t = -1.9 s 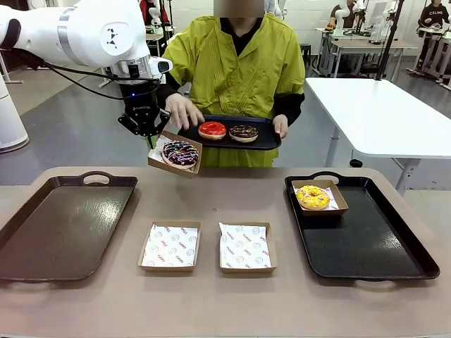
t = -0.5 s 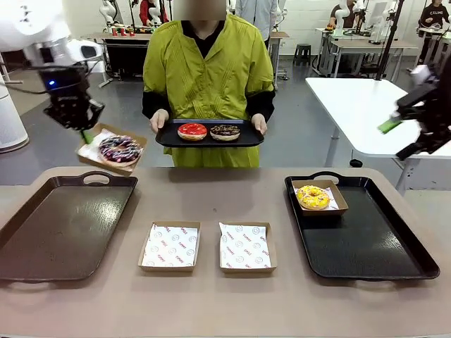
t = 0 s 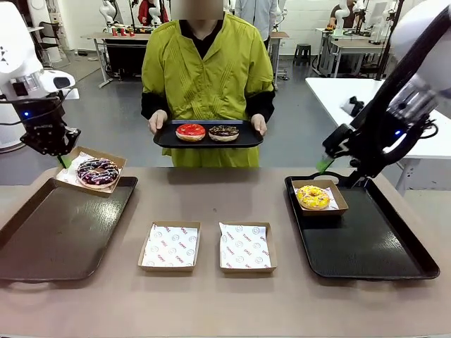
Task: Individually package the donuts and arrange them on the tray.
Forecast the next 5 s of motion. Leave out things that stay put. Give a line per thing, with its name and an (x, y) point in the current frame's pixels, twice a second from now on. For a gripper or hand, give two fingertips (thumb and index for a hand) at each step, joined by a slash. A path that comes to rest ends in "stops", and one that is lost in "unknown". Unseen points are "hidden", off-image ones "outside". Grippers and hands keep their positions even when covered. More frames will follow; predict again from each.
dark donut with white drizzle: (98, 173) (99, 179) (99, 178) (96, 183) (97, 188) (99, 190) (101, 191) (104, 192) stops
chocolate sprinkle donut: (223, 133) (234, 131) (243, 130) stops
red glazed donut: (190, 132) (201, 130) (211, 128) stops
paper-lined cardboard box: (91, 172) (92, 177) (92, 177) (89, 182) (91, 186) (93, 188) (95, 189) (98, 191) stops
small black serving tray: (208, 134) (218, 131) (228, 130) stops
hand on the left: (159, 128)/(155, 134) (169, 126)/(166, 132) (179, 124)/(175, 130) stops
hand on the right: (257, 130)/(262, 135) (268, 127)/(272, 133) (276, 127)/(280, 132) stops
robot's left gripper: (67, 167)/(67, 167) (69, 172)/(69, 172) (69, 171)/(69, 171) (65, 177)/(65, 177) (67, 182)/(67, 182) (71, 184)/(71, 184) (72, 185)/(72, 185) (77, 187)/(76, 187) (80, 188)/(80, 188) (93, 184)/(70, 186) (93, 183)/(71, 185)
robot's right gripper: (346, 187)/(319, 172) (342, 196)/(314, 182) (341, 196)/(313, 182) (323, 202)/(291, 191) (304, 224)/(269, 219) (295, 230)/(260, 225) (294, 232)/(259, 227) (292, 244)/(257, 240) (289, 251)/(255, 246) (283, 252)/(258, 249) (272, 250)/(266, 249)

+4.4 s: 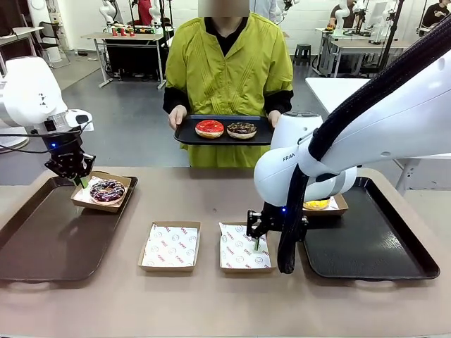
chocolate sprinkle donut: (241, 130) (242, 130) (242, 129) (242, 129) (241, 129) (240, 129) (239, 129) (238, 123) (237, 122) (252, 150) (257, 158)
paper-lined cardboard box: (247, 247) (248, 244) (248, 241) (249, 233) (252, 205) (255, 176) (256, 159) stops
hand on the left: (178, 124)/(175, 130) (179, 124)/(175, 130) (179, 123)/(176, 130) (181, 121)/(178, 128) (193, 113)/(189, 120) (205, 104)/(199, 112) (226, 110)/(222, 118) (246, 118)/(245, 125) (247, 115)/(244, 121) (260, 144)/(258, 157) (239, 129)/(233, 136)
robot's left gripper: (95, 183)/(66, 185) (95, 182)/(68, 184) (96, 180)/(67, 183) (89, 165)/(62, 175) (16, 142)/(9, 172) outside outside stops
robot's right gripper: (275, 252)/(266, 251) (270, 250)/(268, 250) (269, 249)/(268, 249) (276, 229)/(276, 229) (290, 170)/(289, 170) (280, 156)/(280, 156) stops

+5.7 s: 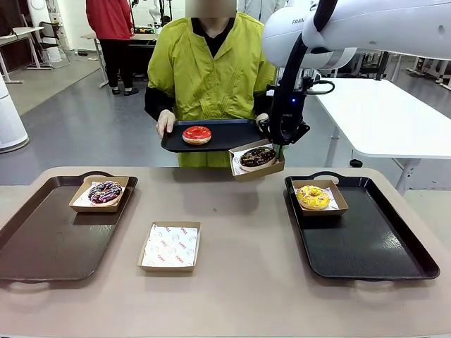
chocolate sprinkle donut: (258, 158) (262, 158) (293, 171) (337, 190) (354, 202) (354, 201) (354, 201) (354, 202) (358, 211) (363, 230) (362, 235)
red glazed donut: (197, 135) (188, 136) (190, 136) (196, 135) (205, 132) (208, 132) stops
paper-lined cardboard box: (256, 160) (261, 160) (295, 171) (342, 189) (359, 201) (359, 201) (359, 201) (359, 202) (363, 211) (369, 229) (367, 234)
small black serving tray: (214, 135) (206, 136) (207, 137) (214, 135) (223, 134) (226, 133) stops
hand on the left: (169, 132)/(162, 137) (159, 134)/(153, 138) (160, 134)/(155, 138) (166, 132)/(161, 137) (176, 130)/(171, 134) (179, 129)/(174, 134) stops
hand on the right: (262, 130)/(267, 135) (255, 131)/(260, 136) (257, 132)/(262, 137) (263, 132)/(268, 137) (271, 130)/(276, 136) (274, 130)/(278, 135) stops
robot's left gripper: outside outside (33, 143)/(11, 173) (90, 155)/(58, 172) (125, 179)/(91, 187) (148, 201)/(114, 205) (158, 220)/(123, 222) (156, 218)/(122, 220) (161, 223)/(126, 222) (169, 236)/(134, 233) (171, 236)/(136, 234)
robot's right gripper: (278, 157)/(278, 157) (280, 157)/(279, 157) (338, 163)/(337, 163) (372, 188)/(371, 188) (381, 201)/(380, 201) (381, 201)/(380, 201) (381, 201)/(380, 201) (381, 201)/(380, 201) (386, 210)/(385, 210) (392, 230)/(392, 230) (390, 235)/(389, 235)

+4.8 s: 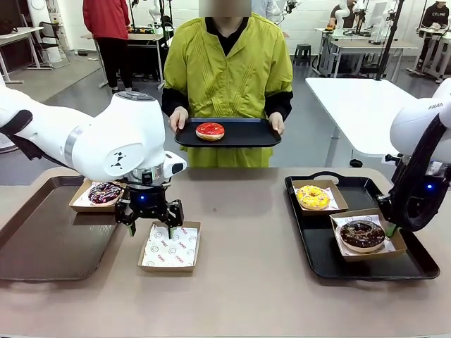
red glazed donut: (210, 132) (210, 133) (210, 133) (210, 133) (210, 133) (210, 132) (210, 132) (210, 133) (210, 133) (209, 133) (195, 147)
paper-lined cardboard box: (171, 246) (171, 246) (171, 246) (171, 246) (172, 246) (174, 236) (174, 192) (174, 176) (175, 170) (175, 163) (175, 166)
hand on the left: (181, 128)/(175, 133) (181, 130)/(175, 135) (180, 130)/(175, 135) (180, 130)/(175, 135) (180, 129)/(175, 134) (181, 128)/(176, 134) (183, 127)/(176, 134) (195, 129)/(187, 136) (208, 131)/(202, 138) (221, 133)/(216, 141) (210, 148)/(202, 157)
robot's left gripper: (171, 237)/(136, 234) (168, 237)/(134, 236) (160, 240)/(139, 239) (157, 244)/(141, 244) (152, 244)/(151, 244) (152, 237)/(152, 237) (152, 188)/(151, 188) (152, 160)/(152, 160) stops
robot's right gripper: (391, 235)/(390, 235) (387, 234)/(387, 234) (402, 234)/(373, 229) (402, 233)/(371, 227) (406, 232)/(369, 224) (402, 224)/(368, 213) outside/(441, 156) outside outside stops

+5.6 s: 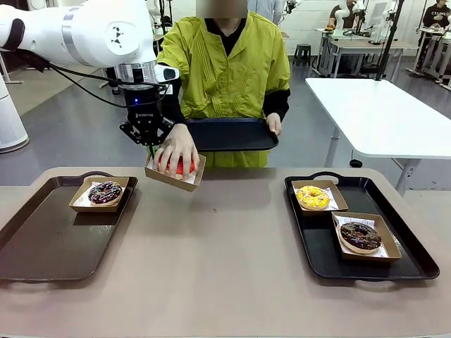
red glazed donut: (177, 165) (181, 165) (182, 165) (144, 161) (103, 160) (81, 173) (58, 186) (46, 199) (49, 211) (52, 224) (56, 227)
paper-lined cardboard box: (175, 168) (175, 166) (175, 166) (134, 161) (89, 159) (68, 173) (47, 187) (36, 201) (39, 213) (42, 225) (45, 229)
small black serving tray: (225, 134) (221, 136) (213, 136) (211, 137) (215, 136) (239, 126) (263, 115) (290, 109) (321, 108) (351, 108) (375, 120)
hand on the left: (196, 167)/(186, 177) (176, 133)/(170, 142) (164, 130)/(159, 136) (161, 132)/(157, 138) (167, 132)/(163, 138) (201, 126)/(199, 132) (234, 121)/(234, 126) (272, 118)/(273, 123) (315, 118)/(318, 124) (359, 118)/(362, 124) (391, 132)/(390, 138)
hand on the right: (272, 130)/(277, 135) (269, 131)/(274, 137) (261, 133)/(266, 138) (259, 134)/(264, 139) (261, 131)/(267, 136) (272, 117)/(278, 120) (283, 103)/(290, 104) (295, 95)/(303, 95) (312, 95)/(319, 95) (328, 95)/(335, 96) (350, 107)/(356, 106)
robot's left gripper: (155, 158)/(154, 158) (155, 158)/(154, 158) (155, 158)/(154, 158) (138, 143)/(137, 143) (57, 158)/(57, 158) (11, 184)/(11, 184) (8, 189)/(8, 189) (8, 189)/(8, 189) (12, 205)/(11, 205) (18, 222)/(18, 222) (23, 222)/(22, 223)

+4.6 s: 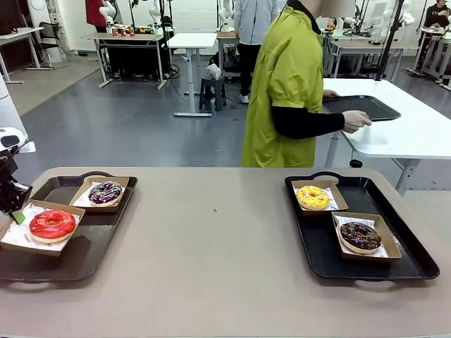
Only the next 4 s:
paper-lined cardboard box: (43, 227) (45, 229) (46, 235) stops
small black serving tray: (357, 108) (380, 123) (382, 129) stops
hand on the left: (368, 118)/(371, 125) (397, 135)/(395, 142) (397, 139)/(399, 144) stops
hand on the right: (331, 95)/(338, 96) (355, 111)/(360, 108) (359, 115)/(366, 113) stops
robot's left gripper: (19, 222)/(19, 222) (24, 224)/(23, 224) (39, 224)/(9, 226) (35, 220)/(12, 222) (36, 202)/(10, 209) outside outside stops

